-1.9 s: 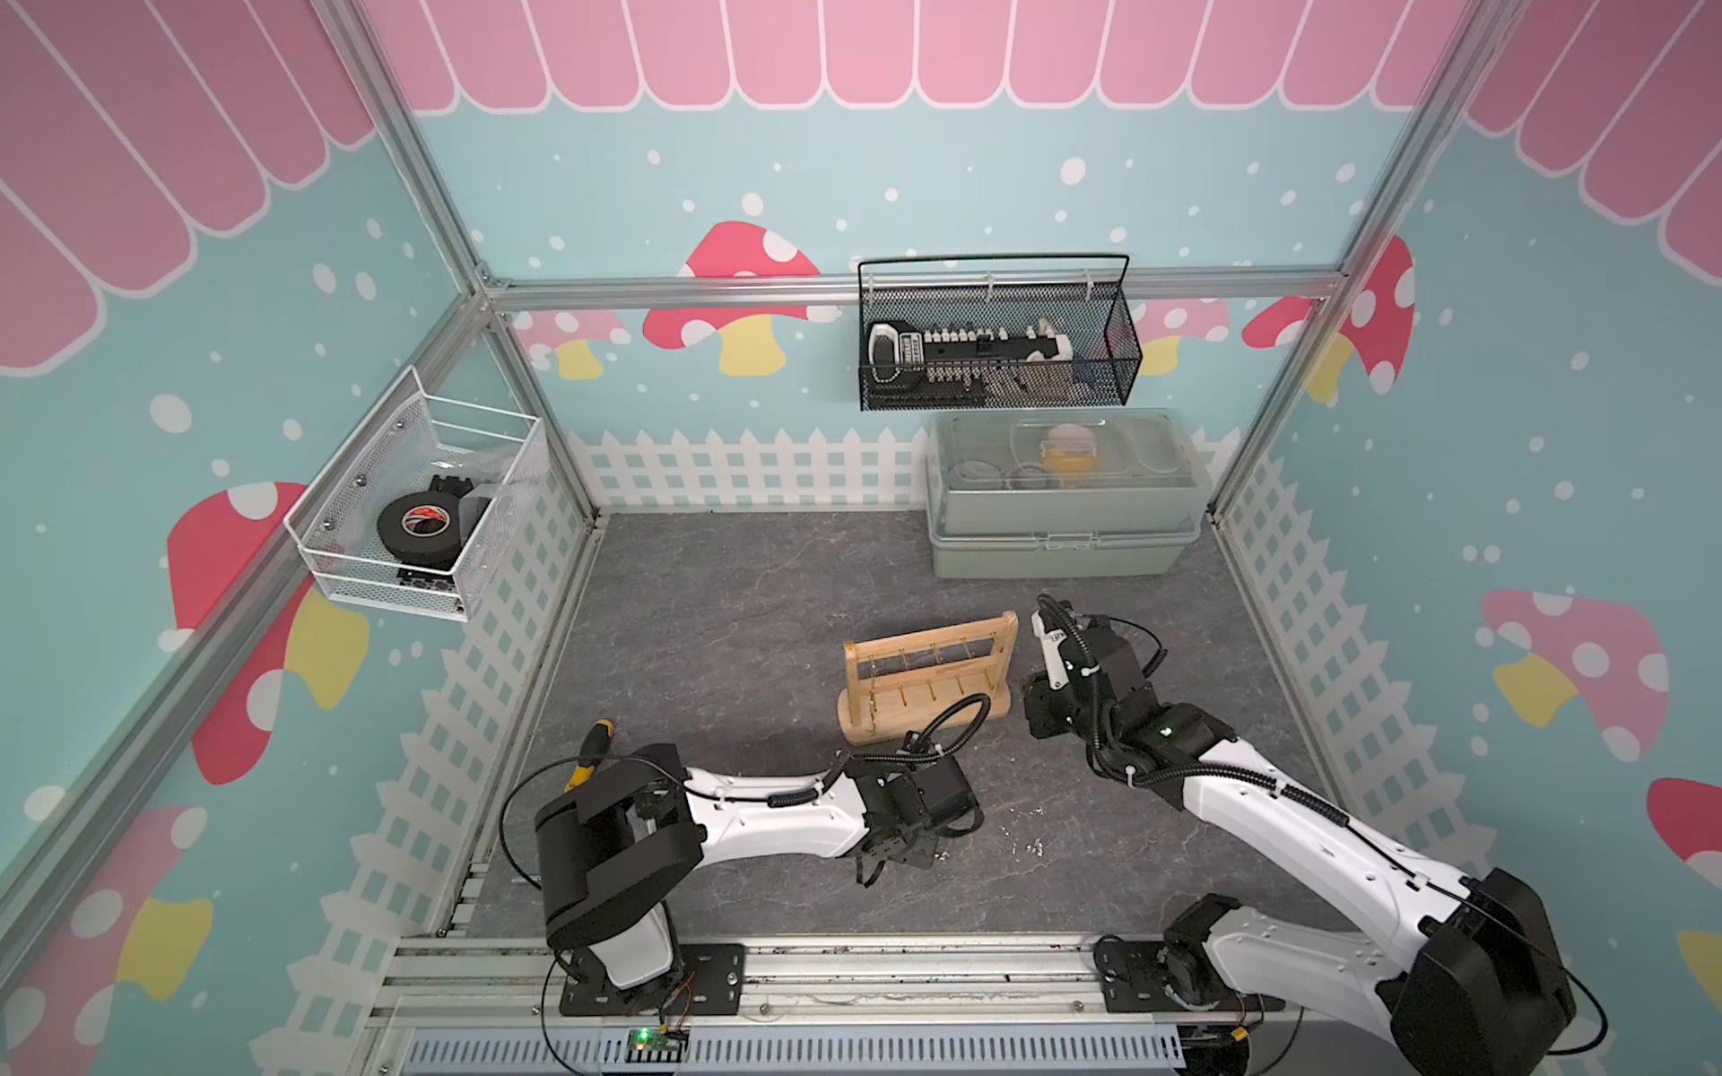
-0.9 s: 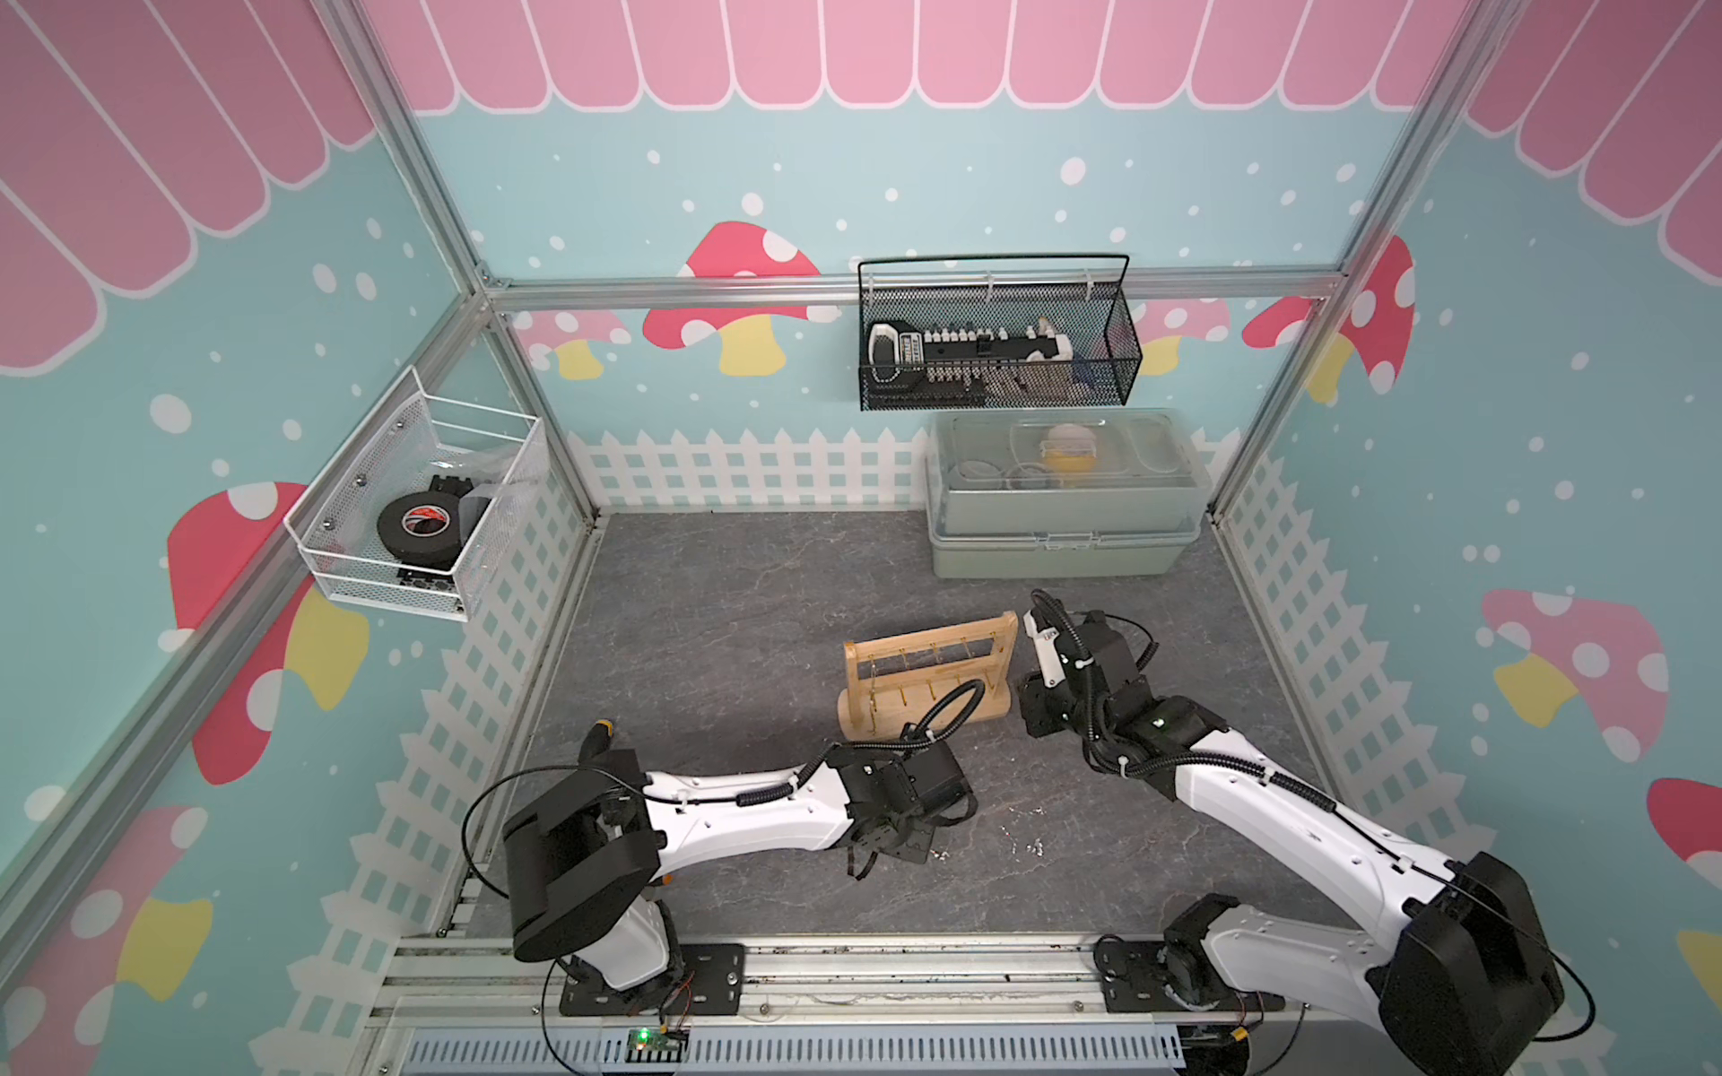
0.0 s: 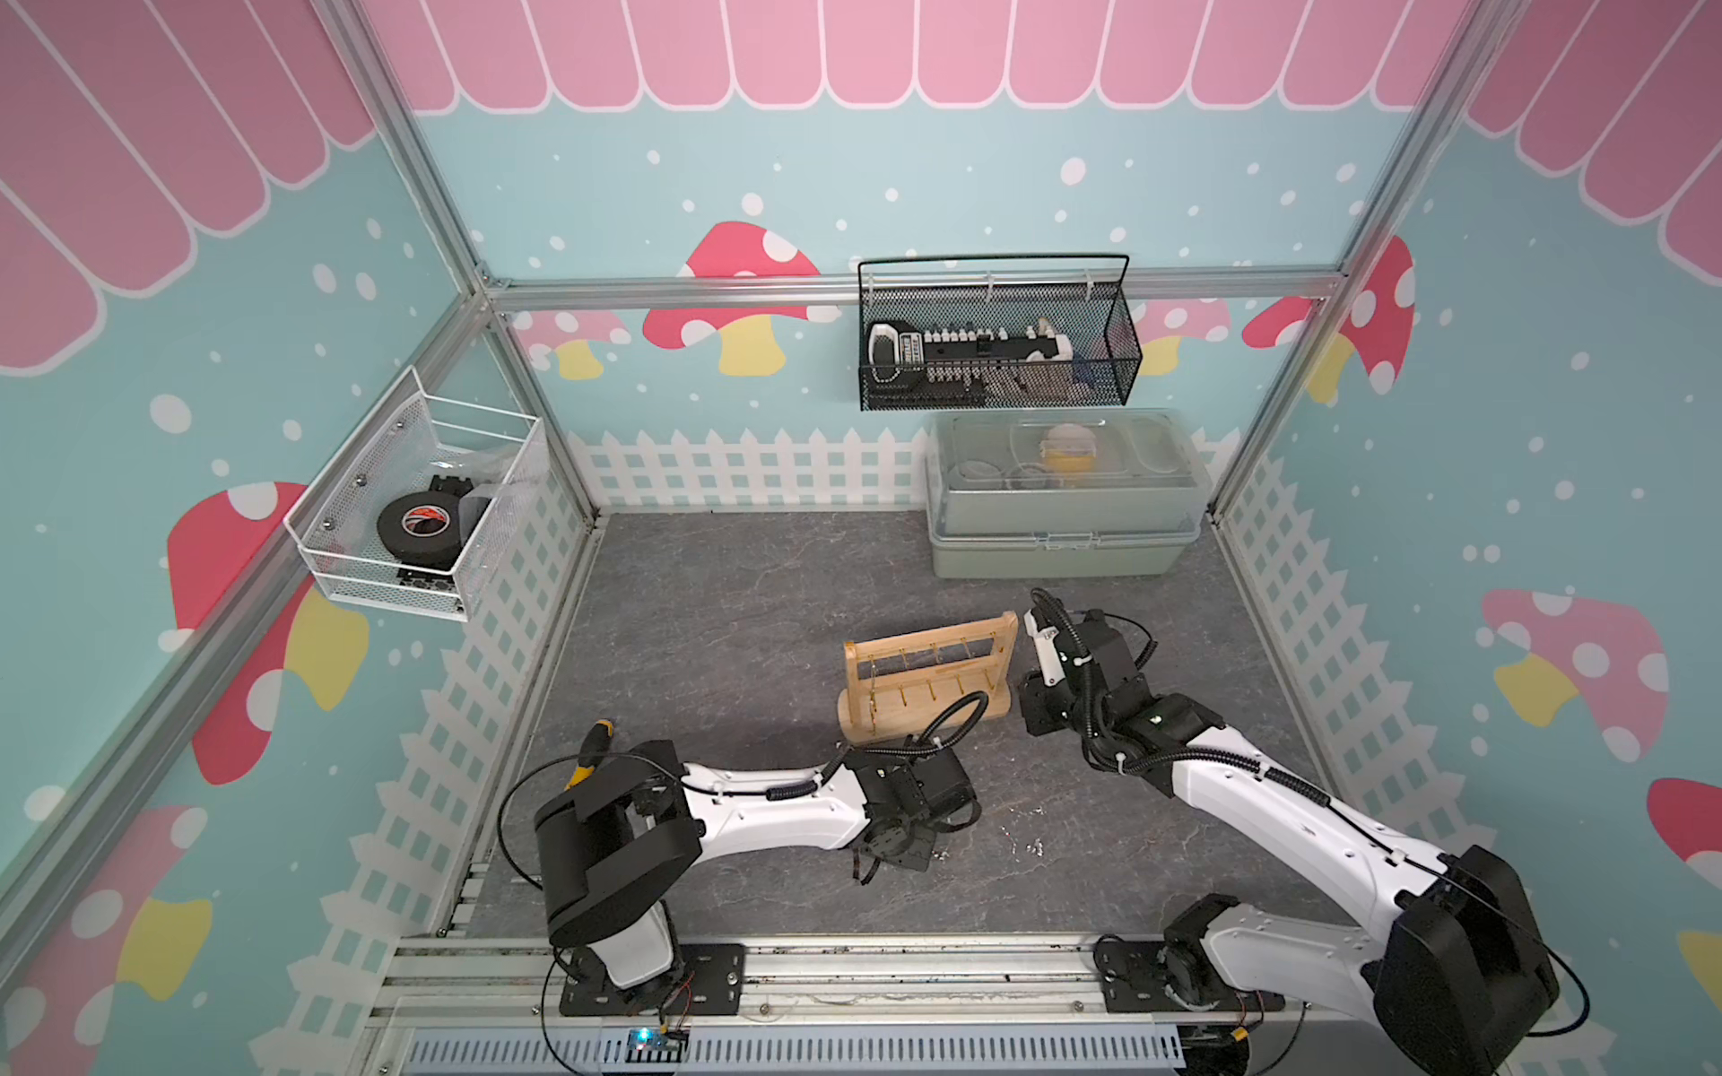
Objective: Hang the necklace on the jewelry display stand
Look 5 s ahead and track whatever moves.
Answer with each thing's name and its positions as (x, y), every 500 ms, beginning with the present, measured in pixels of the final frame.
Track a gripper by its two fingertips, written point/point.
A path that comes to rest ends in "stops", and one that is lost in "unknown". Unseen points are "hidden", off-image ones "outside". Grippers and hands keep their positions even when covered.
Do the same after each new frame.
thin chain necklace: (939, 853) (936, 853) (915, 829) (909, 790) (907, 771) (907, 765) stops
robot's left gripper: (896, 840)/(905, 843) (902, 837)/(904, 837) (903, 794)/(904, 795) (902, 744)/(902, 744) (901, 727)/(901, 727) (906, 715)/(907, 715) (906, 714)/(907, 714) (905, 709)/(905, 709) stops
robot's right gripper: (1015, 682)/(1034, 680) (1013, 683)/(1032, 681) (1006, 686)/(1025, 683) (966, 711)/(983, 702) (922, 722)/(934, 710) (909, 734)/(919, 720) (908, 735)/(917, 721) (901, 746)/(909, 729) (903, 743)/(912, 724) (902, 733)/(911, 716) (899, 727)/(904, 716)

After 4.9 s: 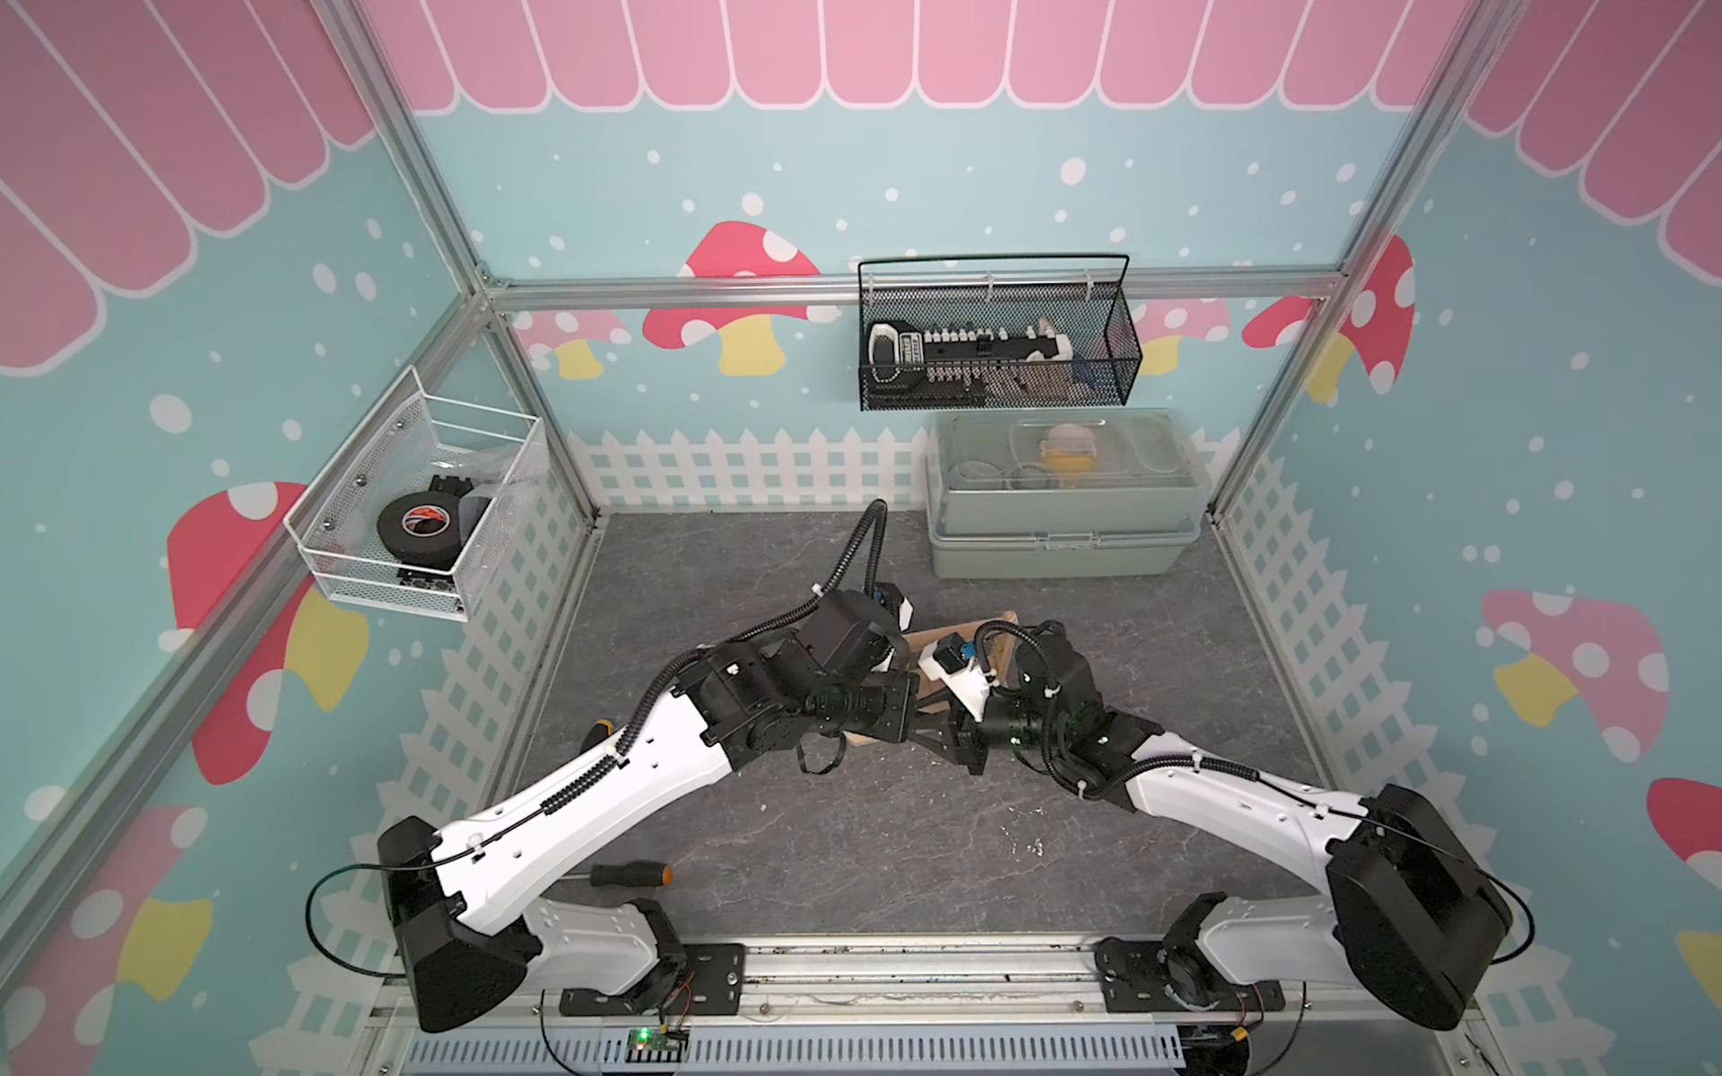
thin chain necklace: (904, 753) (904, 750) (902, 740) (901, 733) (900, 725) stops
robot's left gripper: (910, 699)/(911, 700) (908, 697)/(909, 697) (897, 701)/(898, 701) (895, 714)/(900, 715) (871, 702)/(894, 705) (868, 705)/(889, 710) (875, 698)/(893, 701) (877, 702)/(895, 706) stops
robot's right gripper: (898, 728)/(904, 716) (905, 720)/(906, 718) (912, 706)/(912, 706) (915, 694)/(915, 694) (911, 681)/(911, 681) (907, 683)/(907, 683) (909, 690)/(909, 690) stops

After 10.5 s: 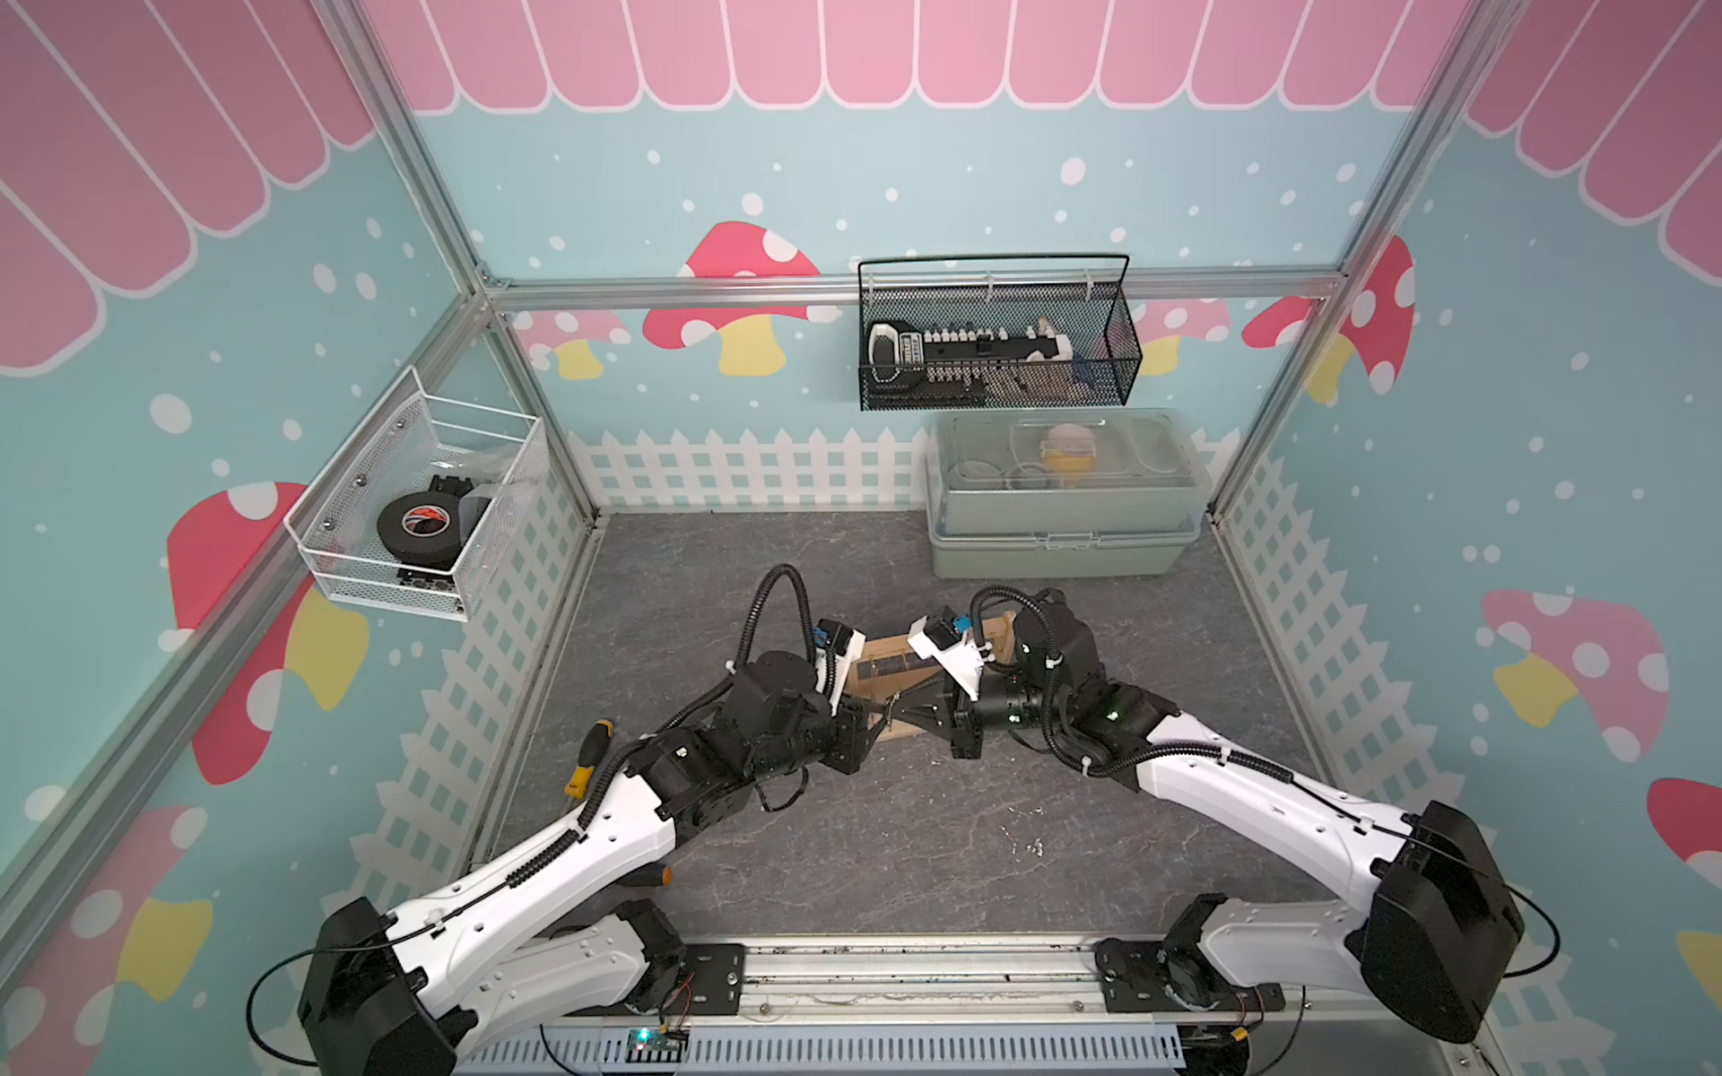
thin chain necklace: (891, 718) (891, 718) (891, 716) (893, 711) (896, 707) (901, 703) (911, 695) stops
robot's left gripper: (873, 707)/(891, 715) (874, 708)/(893, 716) (871, 698)/(888, 704) (881, 691)/(898, 698) (893, 694)/(897, 695) (891, 688)/(892, 688) (905, 678)/(905, 678) (906, 669)/(907, 669) stops
robot's right gripper: (888, 710)/(888, 710) (887, 706)/(887, 706) (887, 707)/(887, 707) (893, 699)/(893, 699) (897, 694)/(897, 694) (906, 695)/(906, 695) (918, 678)/(918, 678) stops

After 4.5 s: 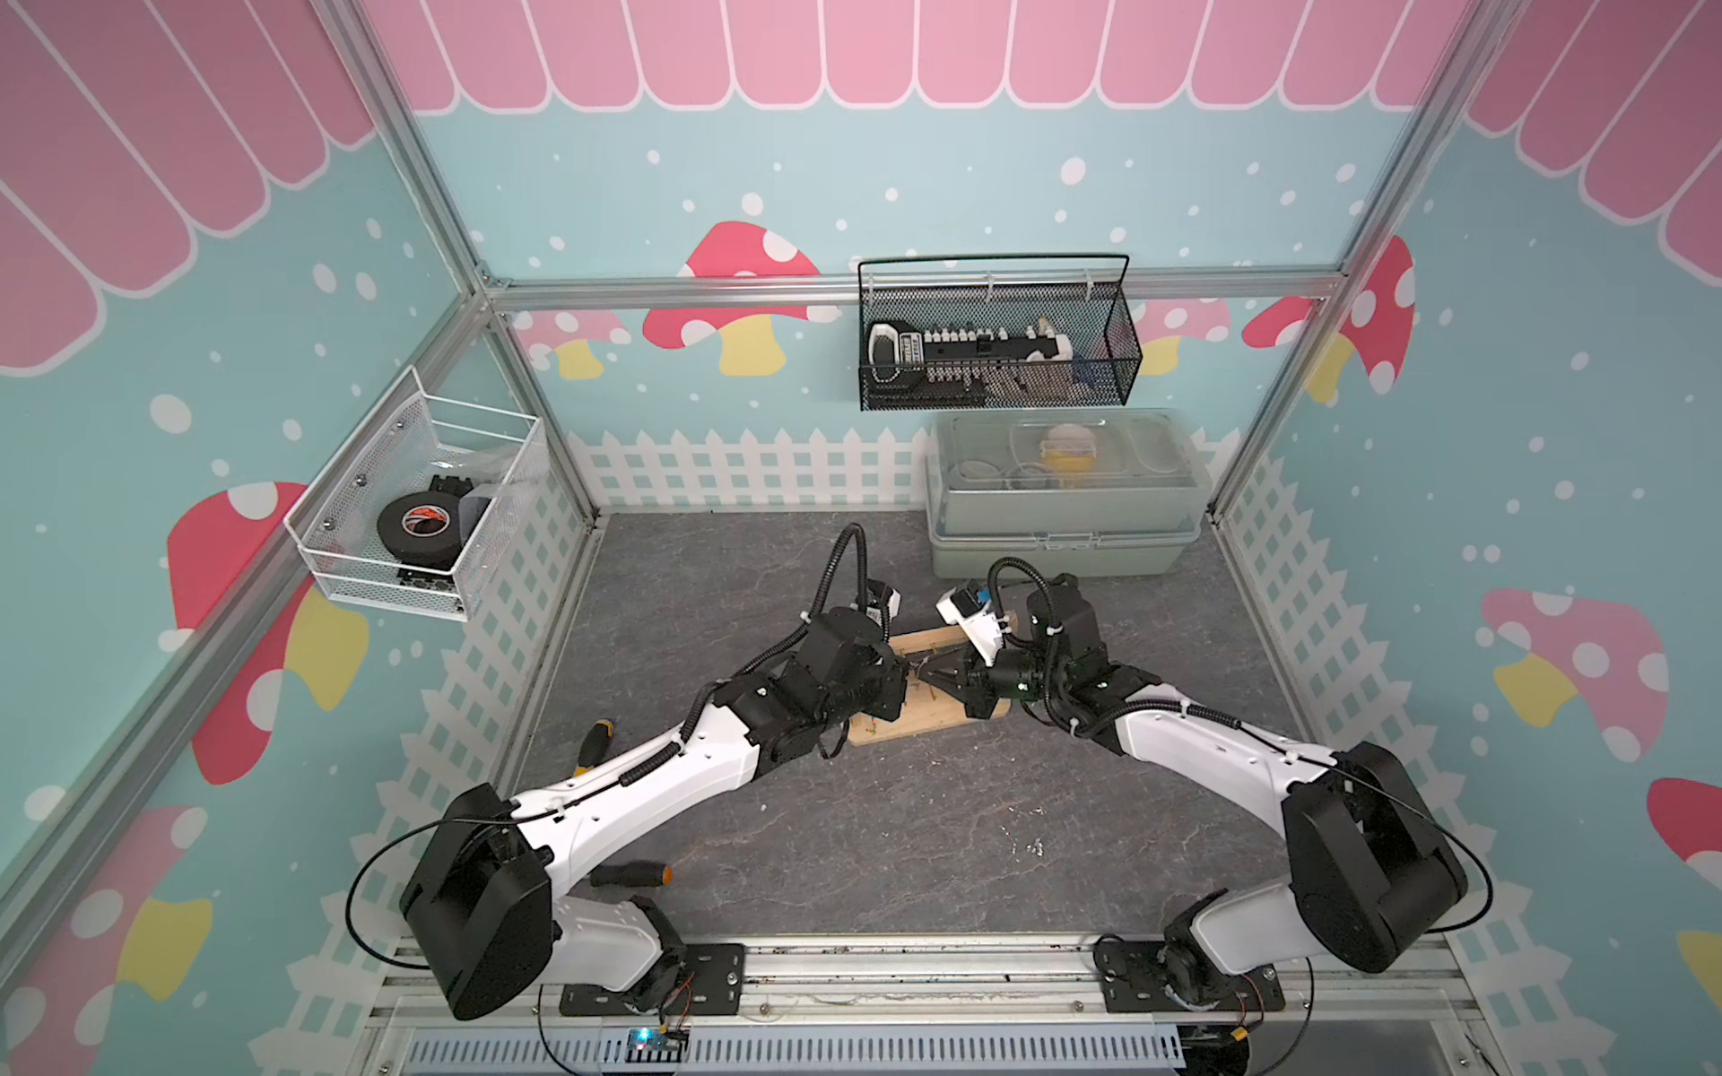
thin chain necklace: (909, 683) (909, 683) (909, 686) (904, 690) (887, 695) stops
robot's left gripper: (899, 662)/(900, 662) (898, 661)/(902, 663) (896, 660)/(903, 663) (881, 654)/(893, 657) (851, 695)/(869, 698) (813, 704)/(831, 703) stops

